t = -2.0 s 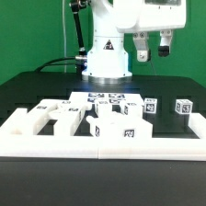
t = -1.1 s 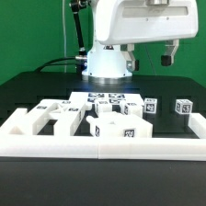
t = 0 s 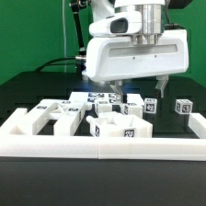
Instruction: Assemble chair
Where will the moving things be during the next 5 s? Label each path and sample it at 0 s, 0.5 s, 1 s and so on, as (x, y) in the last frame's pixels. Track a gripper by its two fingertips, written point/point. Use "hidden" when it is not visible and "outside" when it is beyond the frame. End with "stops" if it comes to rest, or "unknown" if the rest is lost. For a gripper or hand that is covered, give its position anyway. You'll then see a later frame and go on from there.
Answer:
white chair seat: (120, 127) (120, 127) (119, 127) (118, 127) (118, 128) (128, 128) (157, 131) (162, 133) (162, 134) (164, 135) (168, 135)
gripper: (125, 103)/(154, 99) (121, 118)/(148, 113) (122, 128)/(149, 122) (131, 126)/(140, 124) (135, 126)/(136, 125) (146, 126)/(148, 125) (183, 131)/(185, 131) (184, 133)/(186, 133) (183, 135)/(184, 135) (191, 136)/(193, 136) (180, 137)/(195, 136)

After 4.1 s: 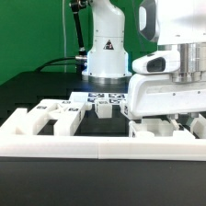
white chair seat: (162, 135) (165, 135) (169, 135) stops
gripper: (183, 135)/(185, 135) (191, 136)/(193, 136) (173, 135)/(197, 132) (165, 108)/(199, 105) (163, 110)/(194, 106) (149, 109)/(175, 105) (132, 103)/(157, 100) (133, 103)/(158, 99) (126, 107)/(151, 102) (127, 106)/(152, 101) (121, 105)/(146, 101)

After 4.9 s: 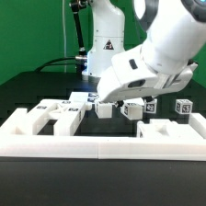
white chair leg: (132, 110) (132, 110) (132, 110) (132, 110) (136, 108) (140, 101) (142, 91) (146, 89) (149, 92) (154, 88) (165, 88)
gripper: (121, 105)/(146, 101) (118, 108)/(144, 104) (120, 112)/(145, 107) (124, 113)/(142, 109) (131, 113)/(142, 111) (139, 96)/(150, 94) (138, 92)/(150, 90) (143, 90)/(156, 89) (145, 90)/(158, 89) (153, 80)/(166, 79) (159, 78)/(173, 78)

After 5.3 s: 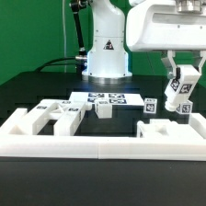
white chair leg: (182, 87) (184, 92) (188, 97) (190, 100) (192, 104) (197, 109) (199, 112) (198, 114) stops
gripper: (178, 78)/(191, 77) (174, 83)/(188, 83) (184, 89)/(199, 88) (183, 90)/(198, 90) (189, 93)/(204, 92) (194, 98)/outside (194, 103)/outside (193, 104)/outside (195, 105)/outside (194, 105)/outside (194, 107)/outside

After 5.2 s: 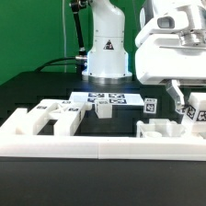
white chair seat: (170, 135) (170, 135) (169, 135) (168, 135) (168, 135) (168, 135) (168, 135) (168, 134) (173, 133) (180, 134) (183, 136)
white chair leg: (198, 116) (198, 116) (196, 116) (196, 116) (196, 116) (196, 116) (196, 116) (192, 116) (193, 116) (198, 117) (201, 117)
gripper: (187, 107)/outside (182, 105)/outside (177, 94)/outside (182, 99)/outside (180, 105)/outside (178, 106)/outside (180, 106)/outside (185, 105)/(201, 103) (185, 104)/(203, 103) (190, 105)/outside (196, 105)/outside

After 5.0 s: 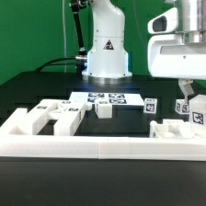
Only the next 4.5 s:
white chair leg: (201, 117) (204, 117) stops
gripper: (196, 105)/outside (202, 104)/outside outside (203, 103)/outside (196, 104)/outside (191, 108)/outside (189, 108)/outside (201, 108)/outside (200, 108)/outside (196, 108)/outside

